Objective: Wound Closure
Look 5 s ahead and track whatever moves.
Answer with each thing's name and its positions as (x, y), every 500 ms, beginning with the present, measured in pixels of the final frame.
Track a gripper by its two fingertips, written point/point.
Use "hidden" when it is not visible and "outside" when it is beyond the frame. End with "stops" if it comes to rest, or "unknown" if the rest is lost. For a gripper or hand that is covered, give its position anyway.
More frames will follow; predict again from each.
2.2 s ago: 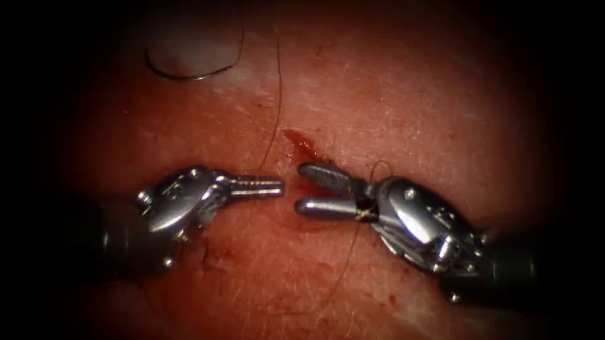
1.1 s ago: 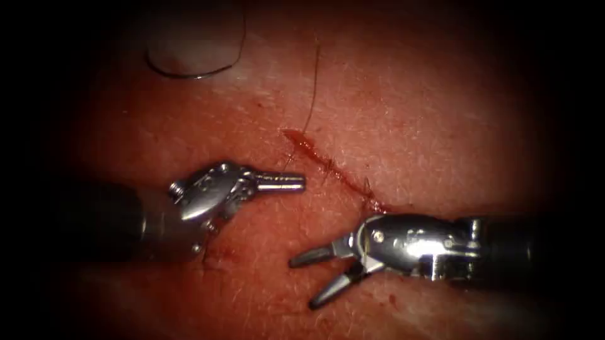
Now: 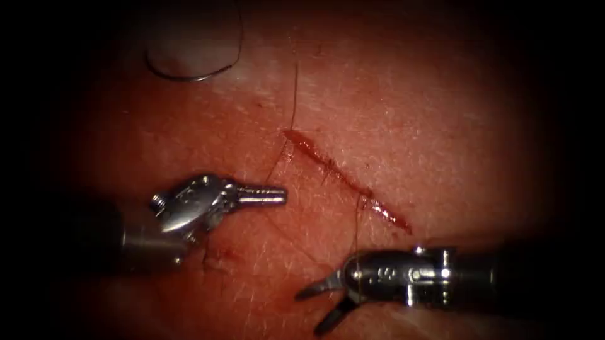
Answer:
curved suture needle: (185, 72) (185, 73) (185, 76) (184, 79) (184, 82) (182, 83) (179, 84) (178, 86) (178, 86) (178, 86) (189, 83)
thin suture thread: (293, 170) (286, 175) (280, 194) (278, 221) (275, 249) (285, 254) (296, 251) (301, 253) (302, 249) (317, 260) (336, 209)
left gripper: (286, 194)/(286, 201) (279, 206)/(279, 214) outside outside outside outside outside outside outside outside (308, 238)/(305, 250)
right gripper: (296, 297)/(316, 331) (308, 309)/(311, 314) (329, 276)/(331, 283) (358, 226)/(360, 233) (388, 177)/(388, 183) (404, 151)/(404, 158) (408, 140)/(408, 147) (410, 128)/(410, 135) (424, 118)/(424, 125) (426, 110)/(412, 144) (461, 137)/(443, 177)

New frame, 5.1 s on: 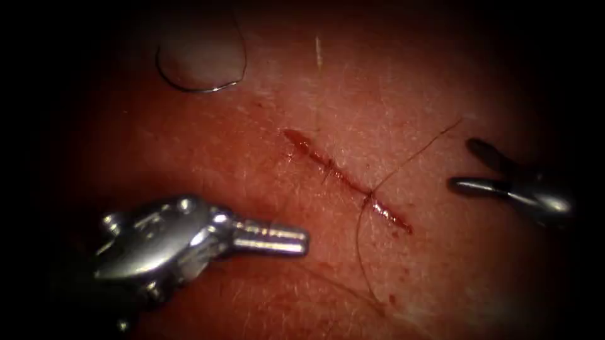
curved suture needle: (191, 82) (193, 77) (194, 73) stops
thin suture thread: (340, 198) (354, 183) (369, 167) (383, 151) (376, 146) (369, 145) (381, 141) (388, 139) (391, 139) (388, 138) (385, 138)
left gripper: (308, 238)/(305, 250) (340, 197)/(338, 208) (372, 157)/(370, 167) (404, 116)/(403, 125) (382, 144)/(381, 152) (370, 163)/(369, 171) (388, 149)/(387, 157) (395, 148)/(394, 156) (399, 151)/(398, 158) (395, 148)/(394, 156) (390, 145)/(389, 153)
right gripper: (468, 143)/(449, 183) (434, 159)/(420, 188) (399, 175)/(392, 193) (365, 191)/(363, 197) (385, 153)/(382, 159) (407, 139)/(399, 143) (433, 141)/(415, 140) (453, 138)/(433, 129) (457, 130)/(434, 119) (450, 129)/(434, 123) (442, 130)/(433, 131)

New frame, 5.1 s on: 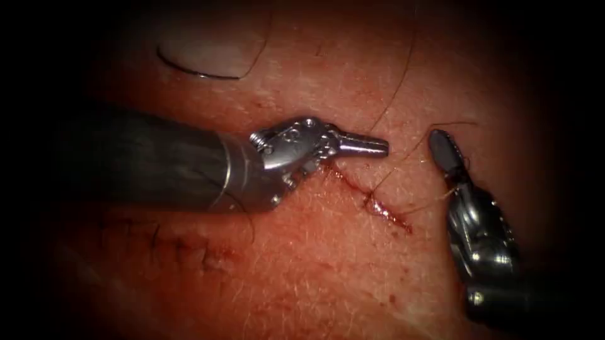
curved suture needle: (195, 70) (194, 71) (194, 72) (194, 72) (194, 72) (194, 72) (196, 67) hidden (207, 43) (208, 39) (208, 36)
thin suture thread: (384, 138) (387, 139) (391, 140) (390, 139) (389, 137) (388, 135) (384, 125) (380, 123) (383, 133) (379, 135) (376, 139)
left gripper: (389, 144)/(388, 152) (393, 153)/(392, 160) (398, 156)/(397, 163) (398, 156)/(397, 164) (396, 156)/(395, 164) (394, 157)/(393, 164) (388, 115)/(387, 124) (404, 45)/(403, 53) outside outside outside
right gripper: (441, 130)/(433, 132) (455, 126)/(436, 118) (466, 124)/(443, 113) (458, 117)/(439, 108) (444, 105)/(431, 102) (429, 93)/(423, 95) (412, 116)/(406, 118) (366, 178)/(358, 181) (363, 207)/(356, 211) (354, 226)/(347, 231) (345, 245)/(337, 250)

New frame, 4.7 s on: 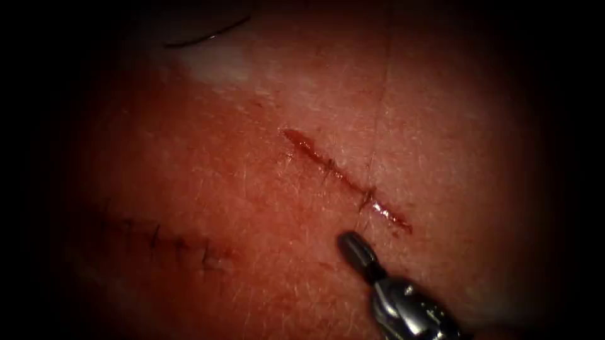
curved suture needle: (208, 36) (208, 36) (208, 36) (208, 37) (208, 44) (216, 47) (242, 42) (248, 43) (246, 42) (246, 43) hidden
thin suture thread: (376, 134) (376, 142) (377, 148) (370, 161) (374, 162) (376, 158) (375, 157) (368, 157) (379, 161) (380, 161) (397, 149)
right gripper: (349, 231)/(341, 236) (342, 254)/(335, 259) (338, 271)/(331, 276) (362, 252)/(323, 283) (393, 211)/(356, 250) (385, 157)/(350, 191) (369, 136)/(335, 168) (350, 130)/(315, 162) (351, 136)/(316, 170) (352, 130)/(318, 164) (436, 129)/(410, 157)

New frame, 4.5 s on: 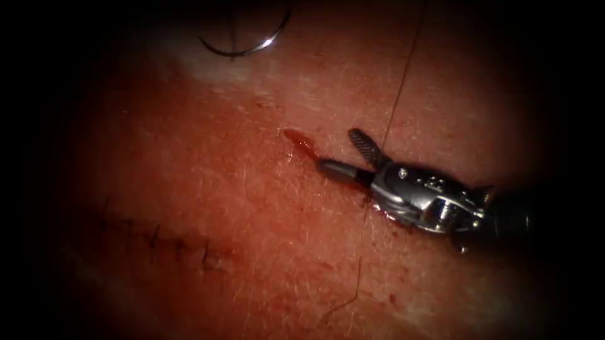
thin suture thread: (380, 161) (397, 149) (415, 145) (408, 155) (402, 149) stops
left gripper: outside outside (559, 71)/(555, 80) (456, 96)/(456, 118) (314, 97)/(330, 179) (303, 187)/(311, 250) (328, 256)/(337, 314) (340, 298)/(344, 324) (333, 296)/(334, 302) (319, 275)/(319, 282) (321, 270)/(322, 277)
right gripper: (352, 130)/(318, 164) (436, 129)/(410, 157) (523, 125)/(502, 151) (549, 123)/(530, 149) (542, 126)/(518, 157) (515, 146)/(485, 186) (476, 177)/(442, 222) (443, 194)/(408, 243) (404, 201)/(376, 254) (358, 207)/(342, 264) (324, 185)/(313, 235)

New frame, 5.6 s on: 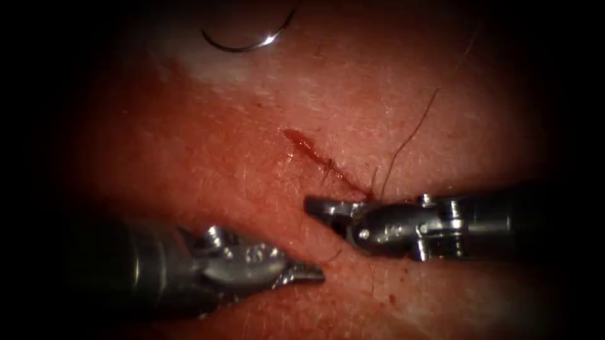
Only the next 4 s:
left gripper: (322, 272)/(323, 279) (266, 233)/(271, 261) (209, 195)/(219, 244) (177, 161)/(187, 229) (146, 98)/(171, 162) (180, 98)/(202, 157) (240, 117)/(251, 169) (270, 135)/(272, 191) (280, 152)/(276, 221)
right gripper: (305, 201)/(304, 207) (333, 200)/(326, 225) (361, 200)/(348, 243) (369, 202)/(355, 254) (364, 209)/(350, 260) (366, 208)/(350, 263) (372, 202)/(354, 264) (387, 187)/(370, 251) (408, 165)/(394, 228)

